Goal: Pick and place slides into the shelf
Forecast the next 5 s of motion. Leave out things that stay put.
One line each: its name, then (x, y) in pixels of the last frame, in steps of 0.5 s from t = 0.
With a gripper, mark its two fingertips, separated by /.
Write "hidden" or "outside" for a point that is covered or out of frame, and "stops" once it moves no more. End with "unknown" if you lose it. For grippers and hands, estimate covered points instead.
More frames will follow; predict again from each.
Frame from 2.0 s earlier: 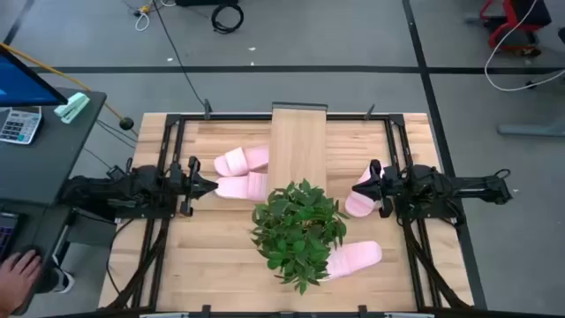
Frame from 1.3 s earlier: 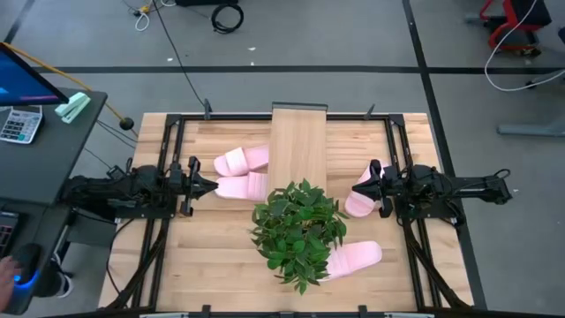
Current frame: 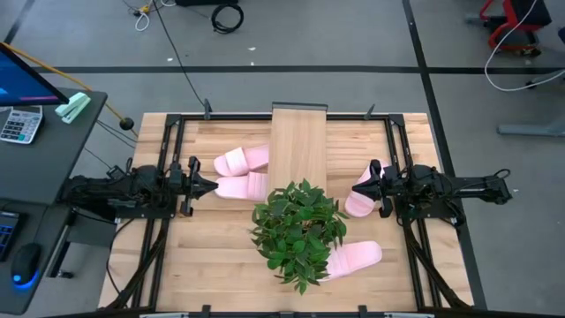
robot's left gripper: (218, 185)/(218, 187) (218, 185)/(218, 187) (218, 185)/(218, 187) (218, 185)/(218, 187) (218, 185)/(218, 187) (218, 185)/(218, 187) (218, 185)/(218, 187) (218, 185)/(218, 187) (218, 185)/(218, 187) (218, 184)/(218, 187) (204, 157)/(204, 157)
robot's right gripper: (352, 189)/(352, 188) (352, 189)/(352, 188) (352, 189)/(352, 188) (352, 189)/(352, 188) (352, 189)/(352, 188) (352, 189)/(352, 188) (352, 189)/(352, 188) (352, 189)/(352, 188) (352, 189)/(352, 188) (352, 187)/(352, 187) (354, 173)/(354, 173)

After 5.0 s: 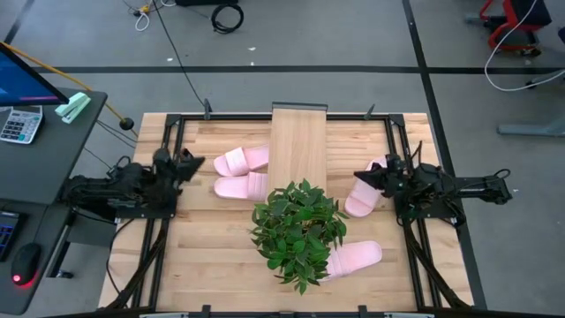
robot's left gripper: (204, 157)/(204, 157) (199, 137)/(199, 140) (225, 136)/(227, 140) (232, 133)/(235, 139) (232, 134)/(235, 141) (232, 140)/(235, 147) stops
robot's right gripper: (354, 173)/(354, 173) (372, 154)/(372, 153) (379, 157)/(380, 153) (369, 176)/(374, 164) (370, 198)/(374, 185) (370, 212)/(373, 198) (372, 227)/(377, 214) (363, 224)/(365, 210) (364, 219)/(368, 206) (364, 208)/(369, 196) (362, 205)/(368, 193)

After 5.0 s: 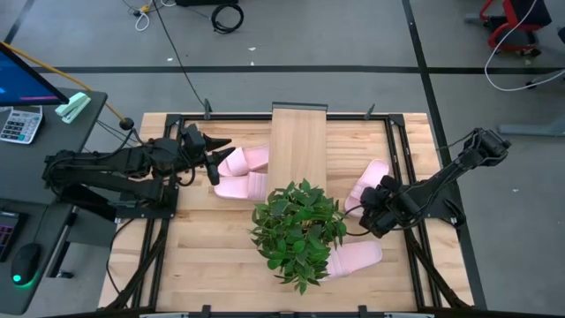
pink slide sandal: (367, 188) (367, 188) (367, 188) (368, 185) (371, 182) (370, 186) (368, 187) (367, 188) (368, 186) (372, 181) (374, 176)
robot's right gripper: (362, 205)/(368, 193) (361, 206)/(365, 194) (361, 205)/(365, 193) (361, 201)/(364, 194) (370, 197)/(370, 197) (368, 198)/(369, 198) (362, 201)/(362, 200) (354, 206)/(358, 196) (355, 202)/(360, 189) (369, 191)/(371, 188) (375, 183)/(375, 183)

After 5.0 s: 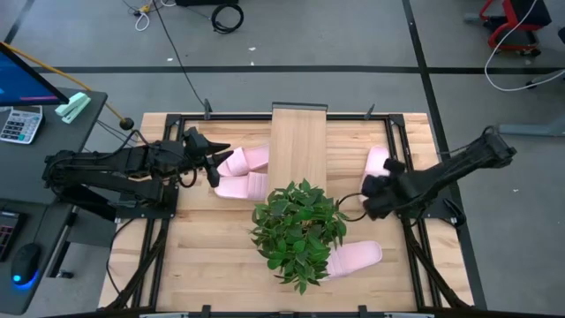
robot's left gripper: (230, 145)/(233, 151) (231, 146)/(234, 152) (230, 146)/(234, 152) (230, 147)/(233, 153) (229, 148)/(232, 154) (230, 151)/(233, 157) (228, 155)/(231, 161) stops
robot's right gripper: (375, 183)/(375, 183) (376, 160)/(376, 160) (388, 155)/(389, 153) (374, 192)/(378, 183) (376, 210)/(381, 200) (359, 216)/(363, 206) (361, 201)/(367, 187) (362, 198)/(367, 182) (366, 196)/(373, 182) (370, 190)/(378, 178) (378, 181)/(378, 180)

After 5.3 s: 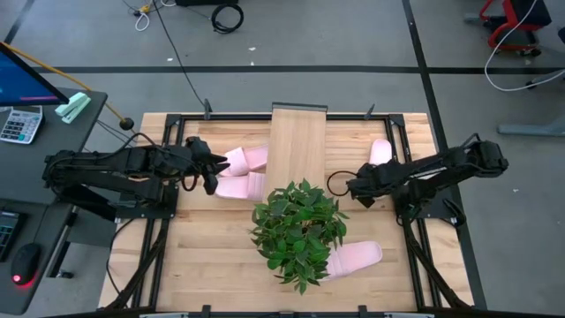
pink slide sandal: (377, 170) (369, 164) (362, 144) (349, 126) (325, 112) (308, 106) (310, 99) (312, 92) (307, 99) (306, 105) (307, 107)
robot's left gripper: (227, 159)/(230, 164) (227, 159)/(230, 164) (227, 159)/(230, 164) (228, 159)/(230, 165) (232, 162)/(234, 168) (237, 158)/(238, 164) (238, 152)/(239, 157) (236, 139)/(238, 144) stops
robot's right gripper: (378, 181)/(378, 181) (381, 175)/(381, 175) (385, 152)/(386, 152) (376, 128)/(376, 128) (349, 109)/(349, 109) (327, 103)/(327, 103) (331, 93)/(331, 93) (334, 87)/(334, 87) (325, 96)/(325, 96) stops

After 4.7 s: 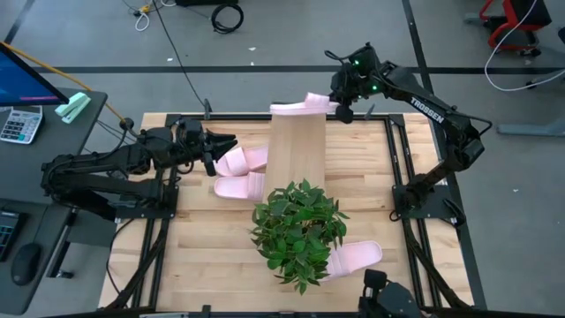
pink slide sandal: (306, 106) (308, 108) (310, 111) (308, 112) (308, 114) (308, 116) stops
robot's left gripper: (236, 136)/(238, 141) (236, 136)/(238, 141) (236, 136)/(238, 141) (236, 136)/(238, 141) (236, 136)/(238, 141) (236, 136)/(238, 141) (236, 136)/(238, 141) (236, 137)/(238, 142) (236, 139)/(238, 144) (236, 146)/(238, 151) (235, 163)/(236, 168)
robot's right gripper: (326, 100)/(326, 100) (328, 100)/(328, 100) (329, 104)/(329, 104) (328, 110)/(328, 110) (329, 112)/(329, 109) (330, 113)/(331, 111) (332, 116)/(333, 112) (341, 117)/(343, 112) (357, 137)/(359, 133) (365, 164)/(368, 162) (369, 196)/(373, 195)

